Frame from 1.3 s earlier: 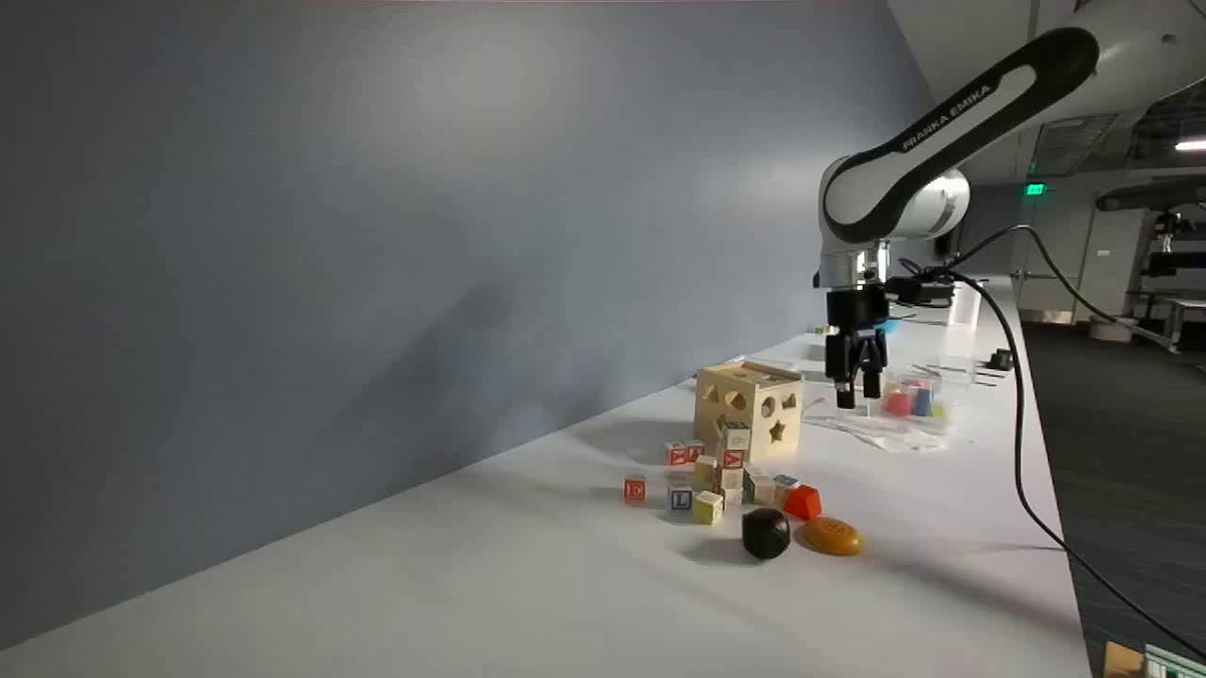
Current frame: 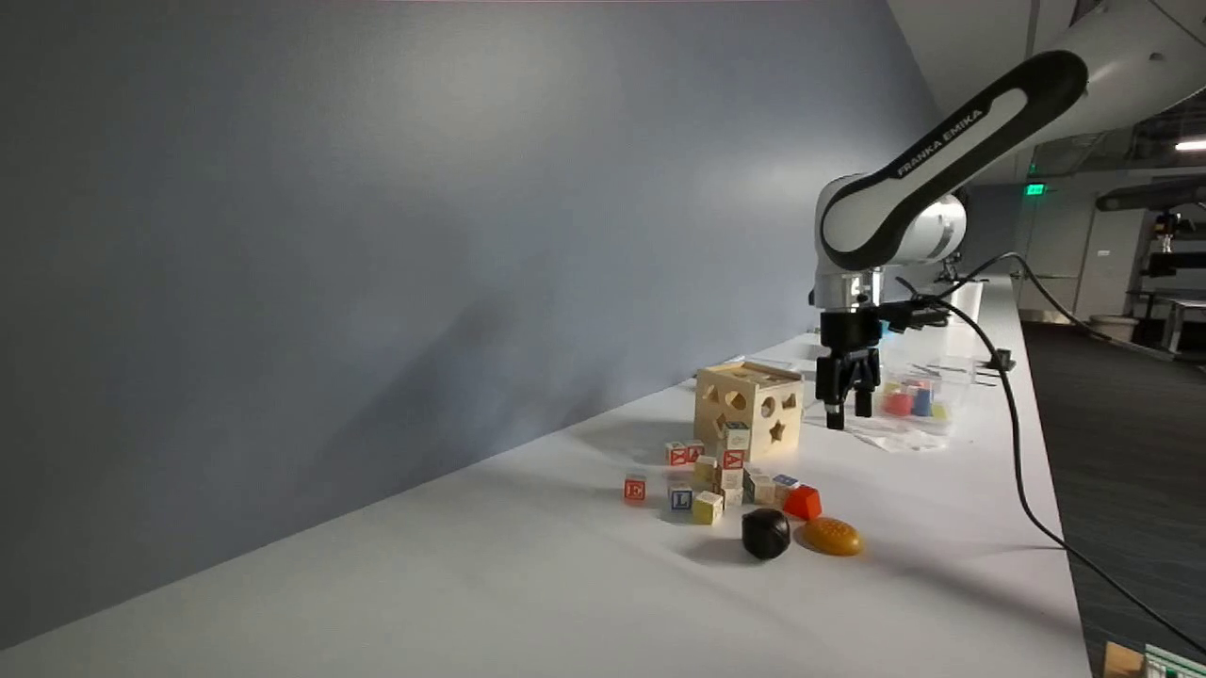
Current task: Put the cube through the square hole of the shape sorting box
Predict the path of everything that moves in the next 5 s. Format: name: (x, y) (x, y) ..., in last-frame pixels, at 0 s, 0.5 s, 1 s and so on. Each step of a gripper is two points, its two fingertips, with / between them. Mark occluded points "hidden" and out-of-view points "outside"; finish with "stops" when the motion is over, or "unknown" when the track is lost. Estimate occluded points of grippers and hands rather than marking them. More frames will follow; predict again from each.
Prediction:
small wooden cube: (786, 492) (786, 492) (786, 492) (786, 492) (786, 492) (786, 490) (784, 453) (789, 376) (783, 365) stops
gripper: (864, 415)/(837, 427) (865, 447)/(838, 460) (844, 459)/(819, 475) (819, 466)/(792, 483) (807, 478)/(787, 490) (803, 478)/(786, 487) (795, 456)/(784, 461) (798, 370)/(784, 372) (788, 363)/(774, 365) (783, 365)/(771, 368) (779, 369)/(769, 373)

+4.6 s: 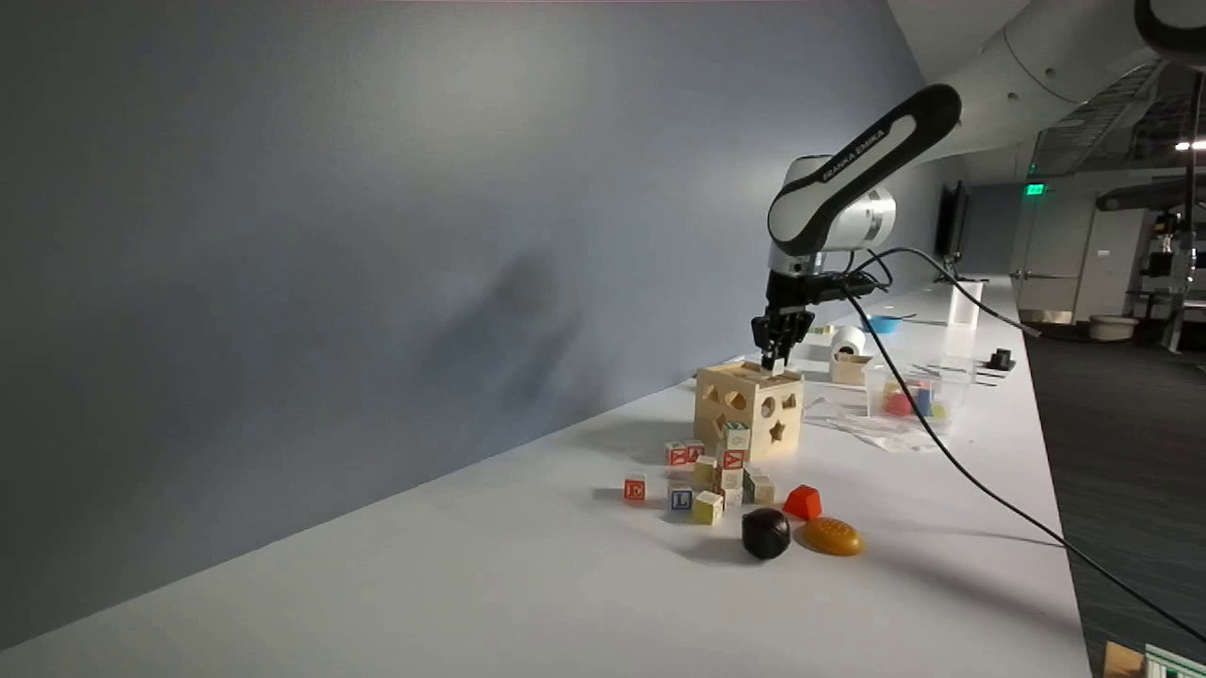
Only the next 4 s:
gripper: (781, 364)/(770, 368) (779, 369)/(769, 373) (778, 369)/(768, 372) (783, 371)/(773, 374) (787, 374)/(777, 377) (793, 371)/(772, 377) (813, 356)/(785, 362) (850, 340)/(831, 341) (867, 338)/(855, 337)

